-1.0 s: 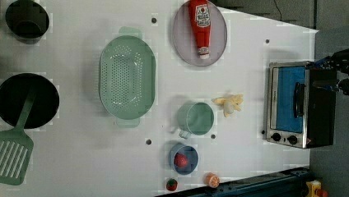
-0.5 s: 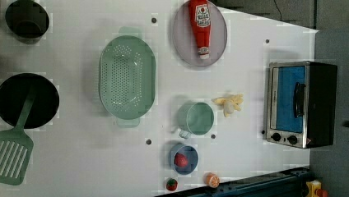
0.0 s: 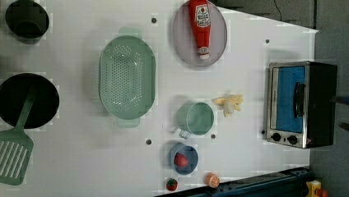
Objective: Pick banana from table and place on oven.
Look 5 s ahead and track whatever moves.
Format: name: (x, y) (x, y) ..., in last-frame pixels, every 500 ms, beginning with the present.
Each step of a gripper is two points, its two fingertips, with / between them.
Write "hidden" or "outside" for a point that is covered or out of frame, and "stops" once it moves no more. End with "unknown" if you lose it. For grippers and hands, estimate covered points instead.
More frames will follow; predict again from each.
peeled toy banana: (229, 104) (229, 104) (229, 104) (229, 103) (229, 102) (236, 99) (275, 96) (325, 86) (332, 104) (327, 116) (324, 111)
black robot gripper: (330, 99)/(339, 125) (258, 96)/(270, 116) (242, 96)/(254, 114) (233, 97)/(243, 111) (229, 100)/(236, 108) (234, 98)/(240, 105) (274, 95)/(283, 103) (325, 84)/(334, 93) (332, 101)/(342, 110) (327, 114)/(336, 123) (326, 107)/(336, 120)

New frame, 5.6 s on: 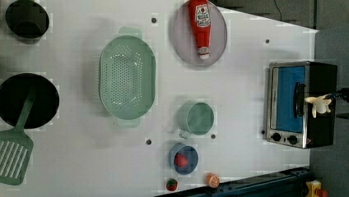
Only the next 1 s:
black robot gripper: (324, 97)/(335, 116) (323, 86)/(334, 104) (316, 103)/(331, 126)

